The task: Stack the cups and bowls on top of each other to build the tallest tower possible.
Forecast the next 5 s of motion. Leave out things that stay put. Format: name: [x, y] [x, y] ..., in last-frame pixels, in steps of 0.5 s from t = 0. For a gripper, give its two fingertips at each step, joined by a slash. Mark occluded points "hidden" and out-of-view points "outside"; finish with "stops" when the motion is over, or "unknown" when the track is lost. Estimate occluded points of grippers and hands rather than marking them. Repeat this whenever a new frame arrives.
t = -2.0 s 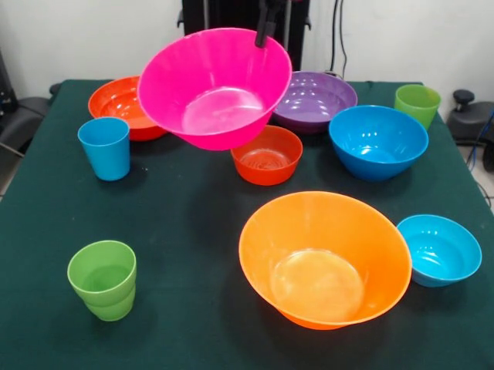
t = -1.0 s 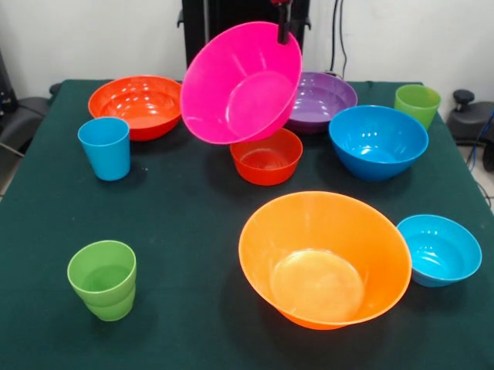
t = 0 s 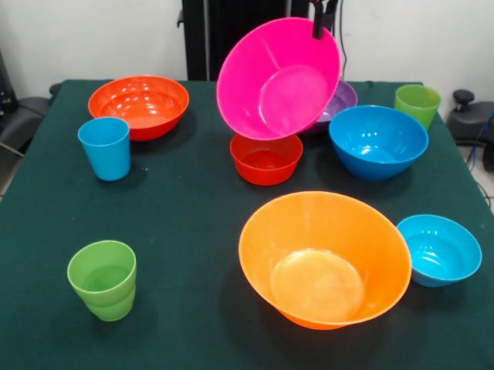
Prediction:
large pink bowl: [278, 79] [283, 98] [278, 106] [276, 109] [273, 111] [259, 115] [249, 119] [250, 120] [258, 118] [270, 116] [274, 116]
gripper: [326, 37]/[326, 37] [328, 60]/[328, 60] [315, 69]/[315, 69] [311, 70]/[311, 70] [307, 71]/[307, 71] [289, 75]/[289, 75] [284, 78]/[284, 78] [286, 81]/[286, 81] [302, 79]/[302, 79] [317, 78]/[317, 78] [312, 79]/[312, 79]

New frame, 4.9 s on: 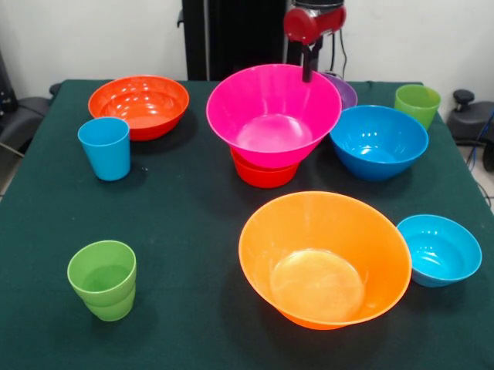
gripper: [312, 79]/[312, 79] [311, 82]/[311, 82] [306, 83]/[306, 83] [303, 83]/[303, 83] [303, 83]/[302, 84] [307, 82]/[292, 89] [303, 81]/[288, 88] [292, 26]/[267, 30] outside outside outside

